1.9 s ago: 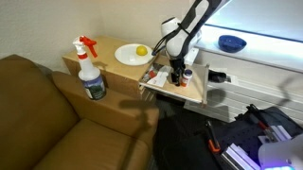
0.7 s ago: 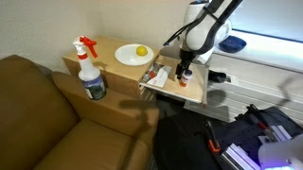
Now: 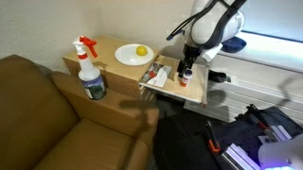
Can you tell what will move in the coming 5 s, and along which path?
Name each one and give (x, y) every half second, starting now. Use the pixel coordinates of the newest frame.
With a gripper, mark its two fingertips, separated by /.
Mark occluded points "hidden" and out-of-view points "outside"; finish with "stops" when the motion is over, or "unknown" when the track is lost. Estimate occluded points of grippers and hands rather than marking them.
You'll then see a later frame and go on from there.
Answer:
white pill bottle with orange label: (186, 78) (186, 78) (186, 79) (186, 79) (186, 78) (186, 79) (172, 72) (158, 64) (155, 58) (145, 53) (139, 55)
gripper: (188, 68)/(181, 76) (192, 67)/(184, 74) (185, 74)/(177, 81) (187, 75)/(178, 82) (189, 74)/(180, 81) (188, 77)/(183, 81) (176, 70)/(171, 75) (156, 59)/(152, 64) (155, 56)/(152, 62) (144, 48)/(141, 54) (140, 51)/(138, 57)

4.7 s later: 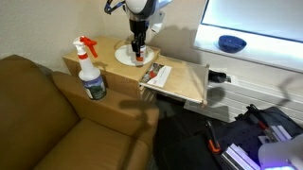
white pill bottle with orange label: (141, 52) (138, 56) (136, 61) (134, 64) (134, 63) stops
gripper: (141, 49)/(138, 55) (139, 54)/(136, 60) (135, 59)/(132, 65) (135, 60)/(132, 66) (134, 59)/(131, 65) (133, 60)/(130, 65) (134, 60)/(130, 66) (134, 61)/(130, 67) (134, 59)/(128, 67) (133, 54)/(126, 63) (133, 50)/(125, 58)

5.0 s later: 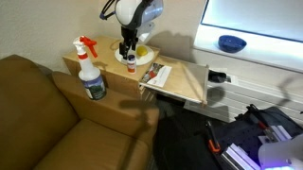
wooden drawer: (177, 79) (177, 79) (177, 79) (177, 79) (177, 79) (177, 79) (177, 79) (177, 79) (174, 79) (158, 75) (147, 72)
gripper: (133, 50)/(125, 58) (140, 40)/(132, 48) (149, 32)/(140, 40) (156, 36)/(146, 42) (185, 56)/(174, 60) (218, 79)/(204, 80) (222, 83)/(207, 84) (227, 90)/(211, 88) (224, 90)/(209, 89) (205, 86)/(191, 85) (178, 71)/(165, 70)

